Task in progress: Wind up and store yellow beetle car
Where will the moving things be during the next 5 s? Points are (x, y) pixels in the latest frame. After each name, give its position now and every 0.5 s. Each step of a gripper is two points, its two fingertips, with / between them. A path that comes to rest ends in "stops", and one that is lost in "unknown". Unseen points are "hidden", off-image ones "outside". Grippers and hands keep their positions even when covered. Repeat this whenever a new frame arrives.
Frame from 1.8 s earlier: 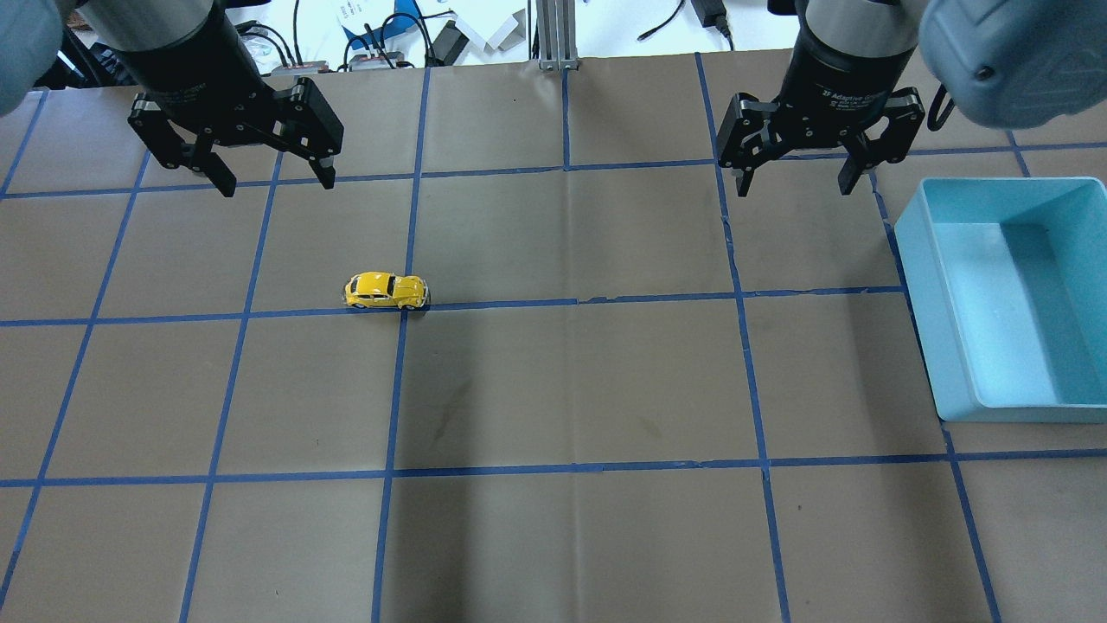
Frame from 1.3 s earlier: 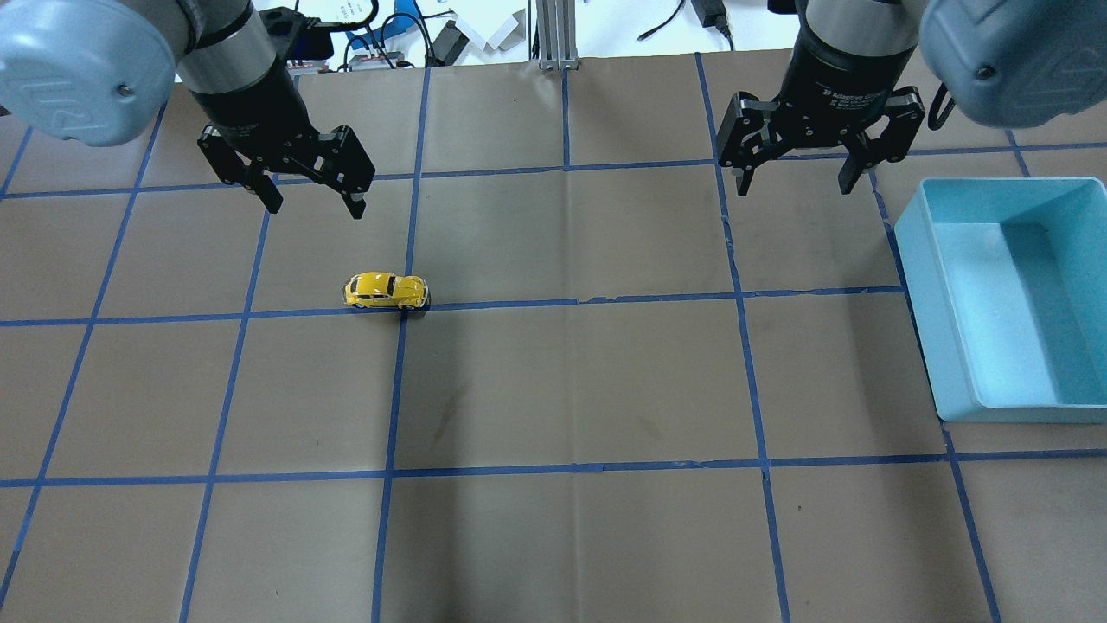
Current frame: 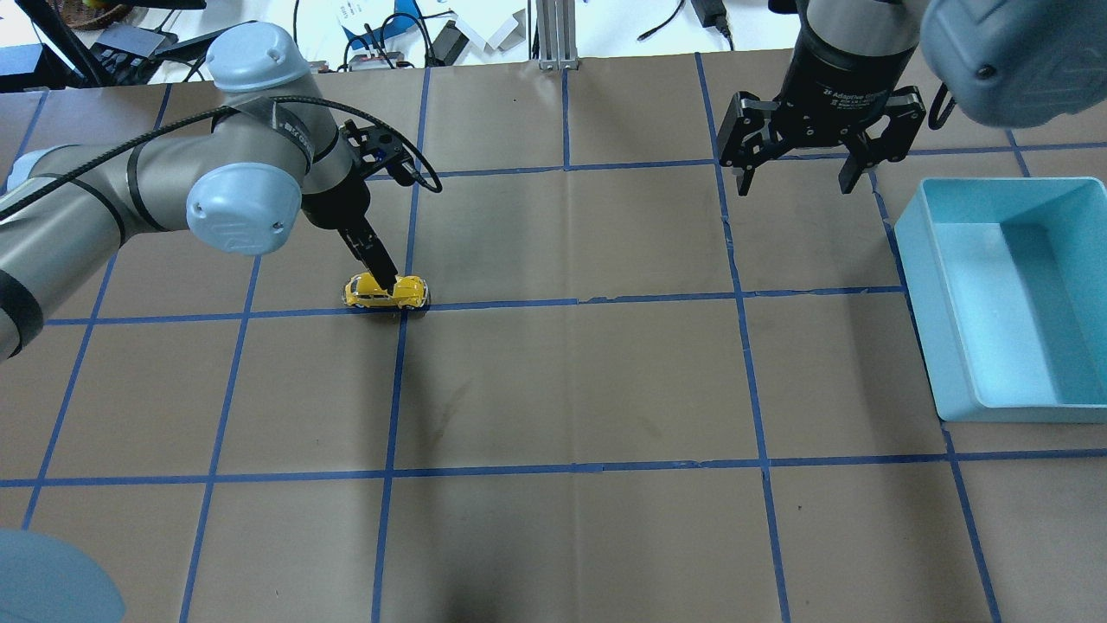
yellow toy beetle car: (387, 291) (387, 291) (387, 291) (387, 291) (386, 289) (398, 285) (412, 283) (410, 286) (404, 287) (399, 288) (390, 290)
robot's left gripper: (361, 244)/(388, 287) (384, 256)/(386, 307) (393, 261)/(387, 311) (392, 265)/(386, 310) (389, 273)/(386, 296) (397, 269)/(395, 290) (417, 265)/(416, 287) (409, 267)/(408, 289) (404, 270)/(404, 291) (401, 271)/(401, 293) (393, 272)/(393, 293)

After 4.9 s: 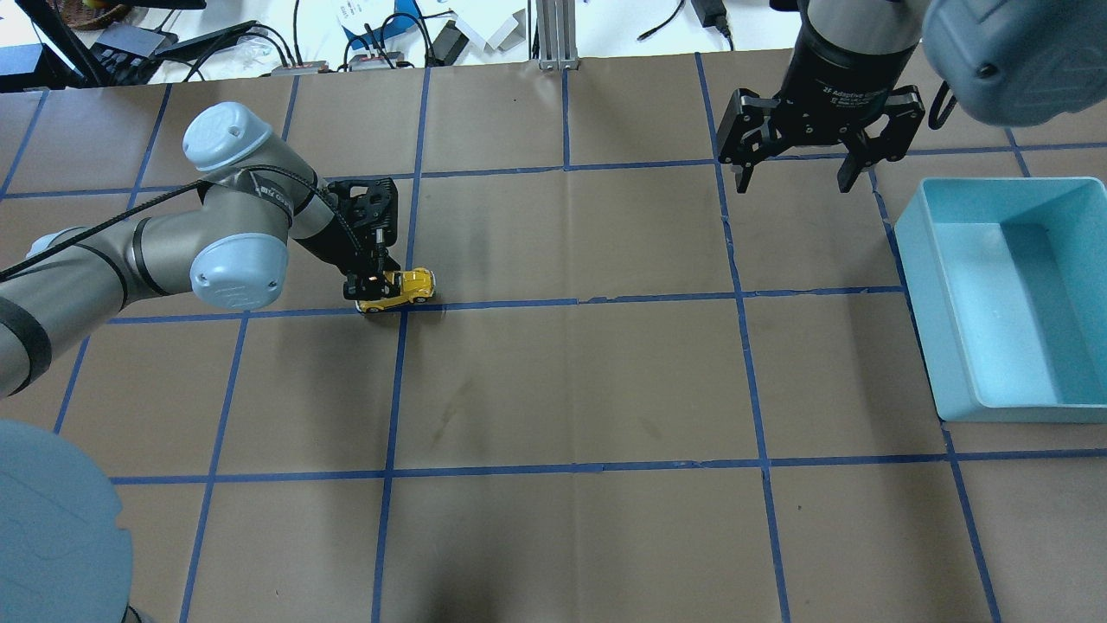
yellow toy beetle car: (394, 289) (378, 291) (373, 291) (363, 293) (356, 295) (349, 298) (342, 301) (339, 303) (335, 303) (327, 305) (323, 305)
robot's left gripper: (396, 273)/(396, 294) (380, 273)/(379, 294) (375, 274)/(373, 295) (365, 275)/(364, 296) (358, 278)/(356, 299) (351, 278)/(350, 299) (345, 287)/(343, 308) (342, 286)/(340, 307) (342, 285)/(340, 306) (328, 287)/(326, 308) (325, 288)/(324, 309)

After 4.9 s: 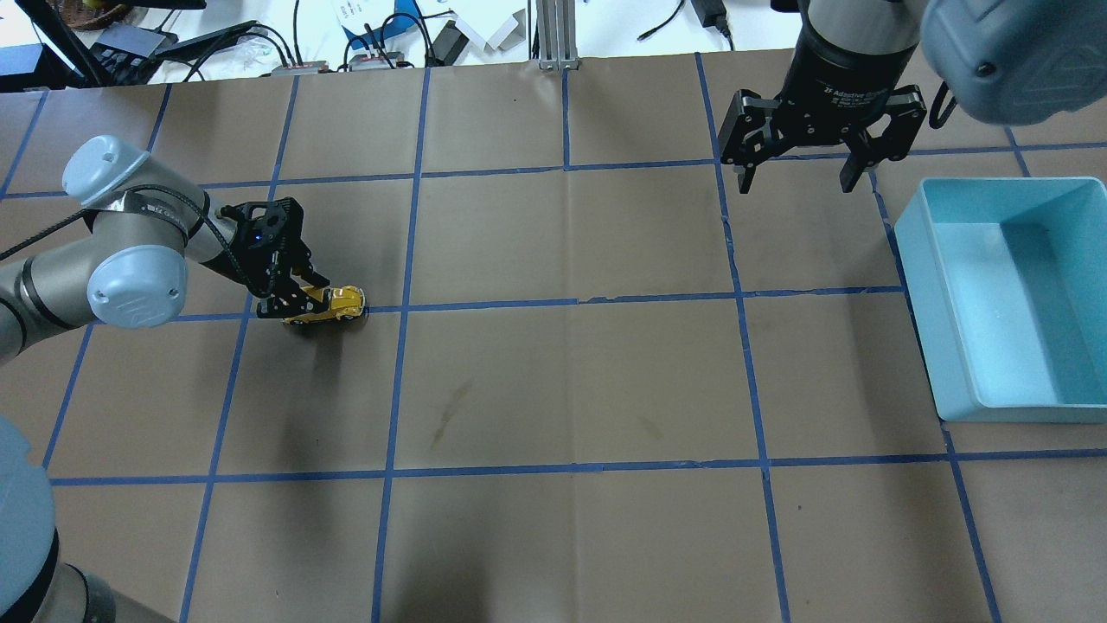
yellow toy beetle car: (323, 305) (322, 305) (312, 306) (298, 310) (289, 311) (289, 311) (330, 310) (475, 297) (626, 283) (769, 269) (863, 260)
robot's left gripper: (326, 288)/(324, 309) (320, 288)/(319, 309) (316, 289)/(314, 310) (303, 292)/(301, 313) (288, 297)/(285, 318) (283, 296)/(280, 319) (273, 274)/(267, 327) (248, 261)/(251, 313) (255, 233)/(285, 279) (276, 218)/(336, 253) (309, 220)/(392, 233)

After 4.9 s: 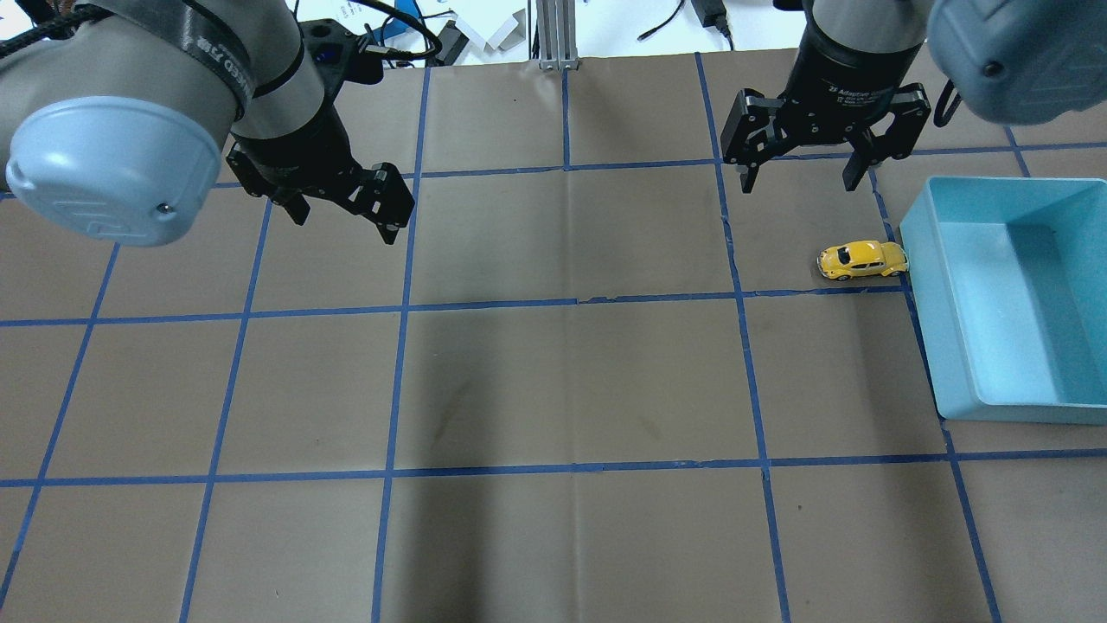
robot's left gripper: (307, 219)/(386, 239) (289, 209)/(378, 207) (267, 203)/(356, 197) (261, 209)/(350, 198) (269, 227)/(358, 212) stops
robot's right gripper: (750, 185)/(845, 183) (755, 193)/(842, 172) (807, 199)/(865, 151) (839, 201)/(883, 147) (850, 206)/(878, 148) (860, 231)/(865, 177) (866, 262)/(859, 206) (873, 275)/(862, 222) (874, 280)/(864, 233) (870, 272)/(865, 245) (846, 246)/(843, 219)

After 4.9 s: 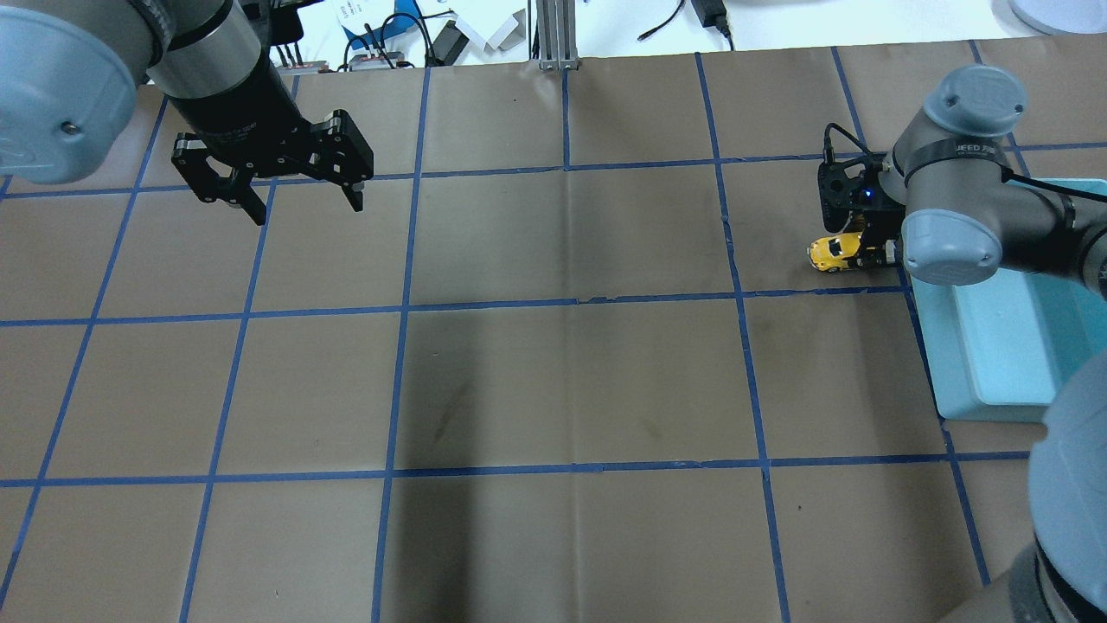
yellow toy beetle car: (854, 251) (850, 210) (951, 214) (1027, 257) (1051, 327) (1033, 344) stops
robot's right gripper: (857, 257)/(853, 229) (856, 208)/(858, 179) (966, 189)/(984, 162) (1028, 256)/(1059, 245) (1046, 311)/(1084, 314) (1026, 325)/(1062, 331) (1020, 323)/(1057, 329) (1028, 275)/(1105, 282) (1004, 179)/(1094, 173) (847, 122)/(940, 107) (747, 163)/(839, 151)

